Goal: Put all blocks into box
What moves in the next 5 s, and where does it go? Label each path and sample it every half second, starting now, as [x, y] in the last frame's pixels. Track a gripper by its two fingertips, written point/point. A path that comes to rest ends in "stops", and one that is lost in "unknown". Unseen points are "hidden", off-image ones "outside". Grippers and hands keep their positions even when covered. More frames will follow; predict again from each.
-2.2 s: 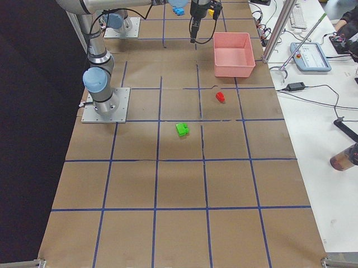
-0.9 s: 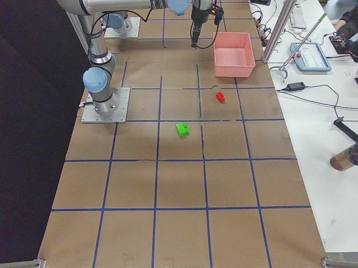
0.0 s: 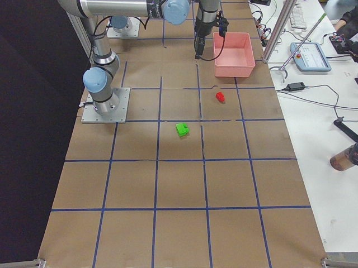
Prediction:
green block: [182, 130] [182, 130] [182, 130] [182, 130] [182, 130] [182, 130] [182, 129] [181, 129] [181, 128] [185, 128] [190, 113]
blue block: hidden hidden [178, 10] [178, 10] [178, 10] [178, 10] [178, 10] [178, 10] [179, 10] [184, 7] [198, 9]
right gripper: [197, 59]/[197, 52] [202, 85]/[198, 74] [207, 110]/[199, 95] [199, 126]/[190, 112] [195, 129]/[186, 116] [191, 131]/[184, 120] [188, 133]/[181, 123] [187, 133]/[182, 124] [187, 132]/[183, 125] [190, 133]/[186, 125] [195, 117]/[191, 110]

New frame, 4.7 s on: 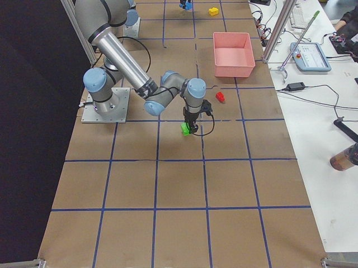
green block: [186, 128] [192, 105] [197, 82] [201, 64] [200, 62] [202, 59] [214, 52] [224, 49] [228, 52] [227, 59] [227, 60]
blue block: [186, 6] [204, 11] [221, 17] [234, 24] [234, 40] [234, 52] [234, 52] [234, 52] [234, 52] [234, 52] hidden
right gripper: [191, 133]/[187, 125] [196, 110]/[193, 103] [201, 87]/[199, 80] [205, 69]/[204, 63] [204, 67]/[204, 60] [206, 64]/[206, 58] [217, 57]/[217, 51] [227, 52]/[227, 47] [232, 53]/[232, 47] [233, 54]/[232, 47] [234, 63]/[234, 55]

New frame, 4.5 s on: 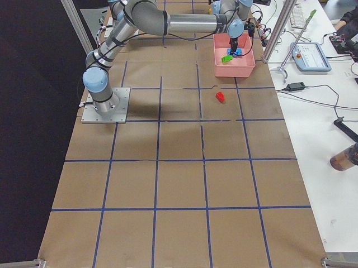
yellow block: [213, 11] [213, 11] [213, 11] [213, 11] [215, 8] [221, 5] [230, 14] [233, 28] [229, 43] [220, 51] hidden
right gripper: [233, 54]/[232, 46] [234, 62]/[234, 54] [235, 70]/[235, 63] [236, 78]/[236, 71] [230, 91]/[231, 84] [224, 101]/[223, 92] [219, 104]/[220, 94] [217, 104]/[219, 95] [217, 103]/[220, 96] [219, 101]/[221, 94] [222, 96]/[224, 90]
left gripper: outside outside outside [211, 10]/[216, 11] [212, 7]/[217, 9] [219, 4]/[224, 6] [227, 12]/[234, 15] [230, 22]/[239, 24] [227, 29]/[238, 30] [222, 25]/[232, 26] [210, 12]/[215, 13]

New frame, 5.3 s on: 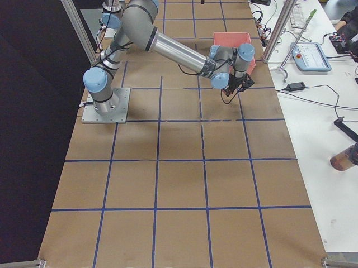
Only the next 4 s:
red block: hidden hidden [228, 45] [231, 48] [234, 53] [237, 58] stops
right gripper: [225, 93]/[226, 87] [229, 69]/[229, 64] [230, 47]/[230, 42] [233, 49]/[232, 44] [235, 53]/[235, 46] [235, 56]/[235, 49] [221, 55]/[222, 48] [205, 49]/[205, 44] [195, 45]/[196, 41]

